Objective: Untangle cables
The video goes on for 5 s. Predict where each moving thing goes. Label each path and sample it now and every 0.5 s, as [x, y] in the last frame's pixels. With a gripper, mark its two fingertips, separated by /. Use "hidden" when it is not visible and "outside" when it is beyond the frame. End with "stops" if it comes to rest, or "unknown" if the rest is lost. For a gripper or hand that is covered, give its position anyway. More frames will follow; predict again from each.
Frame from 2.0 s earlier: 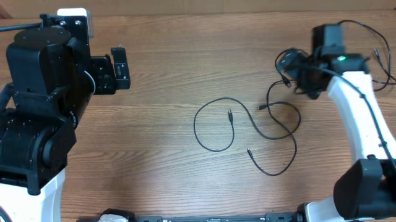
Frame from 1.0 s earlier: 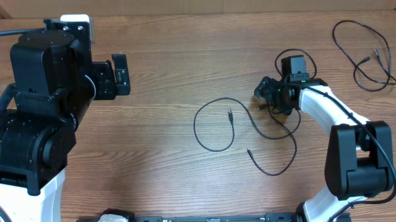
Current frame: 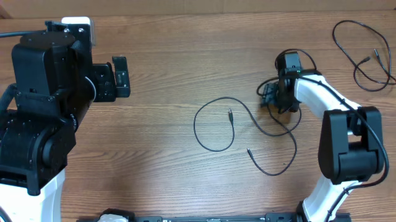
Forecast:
black USB cable: [283, 111] [283, 111] [283, 111] [284, 103] [289, 64] [312, 36] hidden [393, 92] [391, 100] [394, 93] [393, 102]
robot's left gripper: [72, 63]/[122, 62] [73, 66]/[122, 65] [73, 67]/[122, 66] [73, 69]/[122, 69] [73, 68]/[122, 69] [73, 69]/[122, 69] [73, 71]/[122, 72] [73, 73]/[122, 73] stops
robot's right gripper: [266, 101]/[284, 105] [260, 89]/[281, 94] [258, 90]/[279, 93] [270, 98]/[270, 98] [305, 26]/[305, 26] outside outside outside outside outside outside

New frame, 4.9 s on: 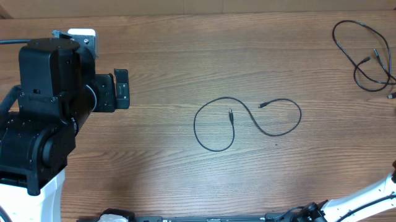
black USB cable: [394, 97] [389, 120] [382, 110] stops
robot's left gripper: [74, 75]/[122, 76] [74, 76]/[122, 77] [74, 76]/[122, 77] [74, 75]/[122, 75] [74, 75]/[122, 76] [74, 76]/[122, 77] [95, 57]/[141, 62] [124, 27]/[166, 41] [160, 45]/[195, 59] [157, 81]/[191, 91] [157, 83]/[190, 93]
robot's right gripper: outside outside outside [296, 50]/[329, 50] [246, 102]/[259, 87] [236, 125]/[252, 114] [236, 132]/[252, 122] [234, 115]/[251, 103] [240, 115]/[255, 105] [242, 114]/[258, 105] [244, 117]/[258, 109]

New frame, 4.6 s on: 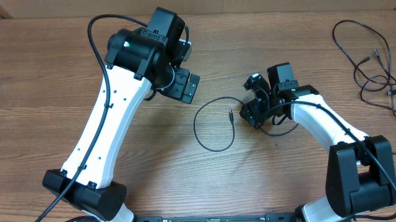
thin black USB cable: [245, 121] [246, 118] [246, 114] [264, 102] [316, 103] [329, 108] stops
robot's left gripper: [157, 83]/[191, 93] [156, 83]/[190, 93] [155, 82]/[189, 93] [155, 80]/[189, 91] [155, 80]/[188, 91] [154, 81]/[188, 91] [154, 81]/[188, 92] [153, 85]/[187, 95] [151, 87]/[185, 98] [150, 90]/[184, 101] [150, 91]/[184, 102]
robot's right gripper: [243, 114]/[259, 104] [247, 115]/[255, 111] [251, 118]/[251, 118] [292, 25]/[292, 25] outside outside [380, 54]/outside [347, 75]/[370, 100] [329, 98]/[345, 122] [334, 109]/[334, 110] [330, 107]/[336, 115]

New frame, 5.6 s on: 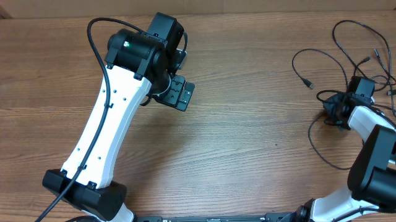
thin black USB cable: [329, 109] [327, 105] [316, 38] [306, 33] [306, 32] [306, 38] [303, 52] [303, 61] [307, 65] stops
robot's left gripper: [150, 91]/[184, 102] [150, 91]/[184, 102] [155, 89]/[188, 99] [155, 89]/[189, 99] [154, 92]/[188, 101] [154, 93]/[188, 101] [153, 94]/[188, 102] [153, 94]/[188, 102] [154, 93]/[189, 100] [158, 83]/[193, 90] outside
robot's right gripper: [331, 107]/[334, 113] [325, 94]/[325, 94] outside outside outside [350, 7]/[350, 7] [313, 33]/[313, 33] [306, 61]/[306, 61] [327, 66]/[331, 68] [311, 51]/[339, 57] outside

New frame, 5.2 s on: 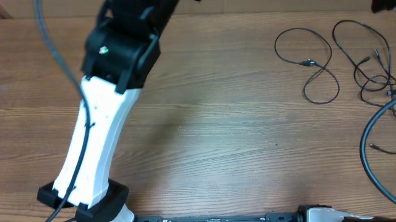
robot's left gripper: outside [95, 6]/[153, 14] [51, 111]/[108, 116] [64, 112]/[118, 119] [61, 112]/[116, 118] [56, 113]/[111, 117] [55, 113]/[111, 117] [54, 112]/[109, 115] [54, 112]/[109, 115] [54, 112]/[109, 115] [10, 102]/[74, 97]
robot's right gripper: outside [327, 15]/[381, 5] [362, 148]/outside [302, 125]/[339, 124] [326, 105]/[358, 110] [322, 107]/[351, 111] [317, 109]/[344, 117] [313, 119]/[339, 133] [309, 124]/[336, 138] stops

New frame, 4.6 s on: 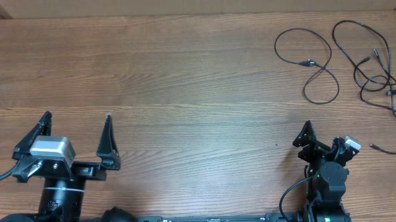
robot's left gripper: [51, 112]/[107, 114] outside/[34, 97] outside/[30, 133] [55, 131]/[88, 124] [93, 128]/[123, 121] [100, 132]/[133, 129] stops
robot's right gripper: [309, 124]/[336, 138] [309, 124]/[336, 138] [309, 124]/[336, 138] [309, 124]/[336, 139] [309, 124]/[336, 139] [309, 124]/[336, 139] [309, 124]/[336, 139] [309, 124]/[336, 138] [309, 124]/[336, 138] [313, 114]/[339, 121] [301, 117]/[327, 120]

